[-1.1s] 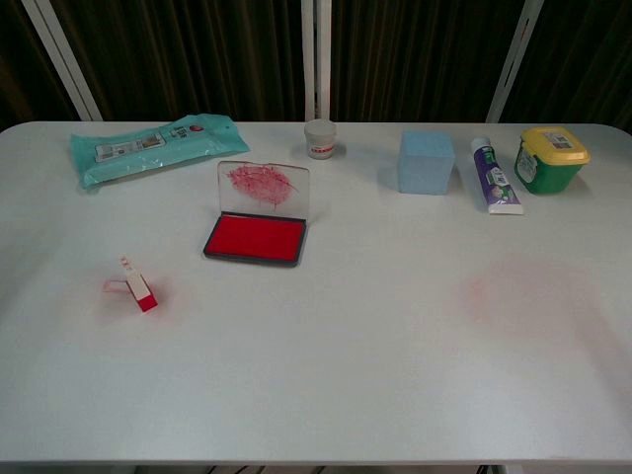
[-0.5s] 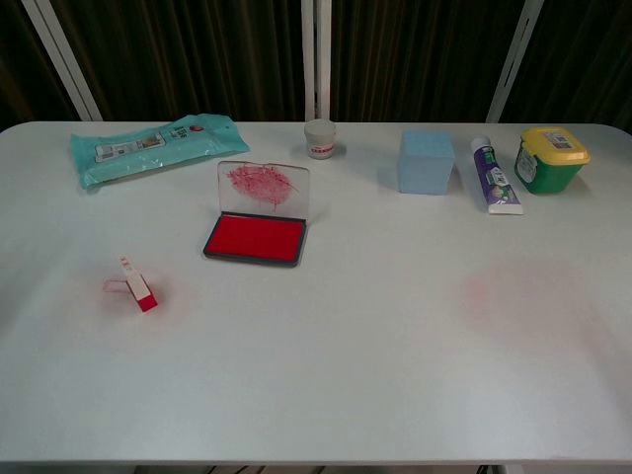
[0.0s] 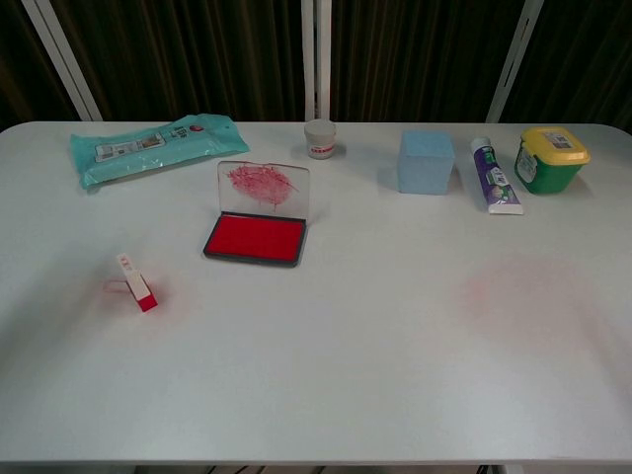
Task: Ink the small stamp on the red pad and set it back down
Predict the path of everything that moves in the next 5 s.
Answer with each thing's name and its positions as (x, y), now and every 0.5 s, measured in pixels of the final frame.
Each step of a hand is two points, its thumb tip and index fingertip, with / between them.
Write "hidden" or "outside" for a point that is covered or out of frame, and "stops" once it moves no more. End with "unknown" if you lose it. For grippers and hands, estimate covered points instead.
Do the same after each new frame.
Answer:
small white and red stamp: (137, 283) (137, 283) (137, 283) (137, 283) (137, 283) (138, 283) (140, 271) (181, 213) (274, 206) (259, 218) (261, 221)
left robot hand: outside (43, 256)/(117, 174) (90, 292)/(154, 229) (114, 298)/(157, 258) (128, 292)/(150, 272) (134, 290)/(142, 276) (141, 278)/(142, 262) (184, 219)/(186, 200) (280, 210)/(279, 190) (266, 223)/(265, 204) (268, 227)/(267, 208)

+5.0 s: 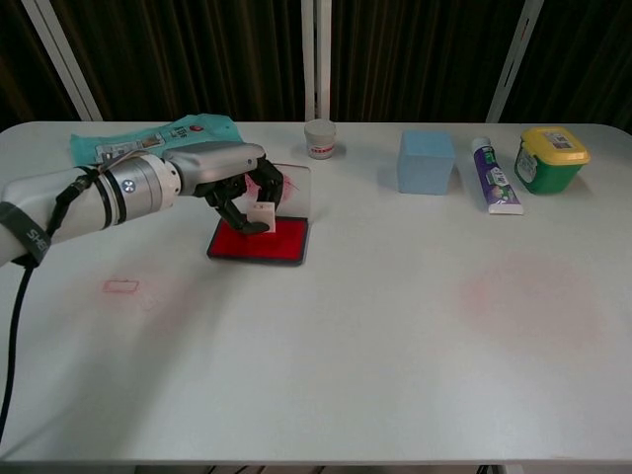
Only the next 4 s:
small white and red stamp: (261, 221) (205, 181) (115, 245) (116, 267) (117, 274) (120, 270) (118, 273) stops
left robot hand: (269, 227)/(267, 208) (211, 186)/(212, 165) (118, 252)/(120, 233) (120, 272)/(120, 255) (121, 279)/(122, 261) (119, 274)/(131, 262) (110, 277)/(130, 260) (63, 265)/(92, 215) (6, 240)/(42, 152)

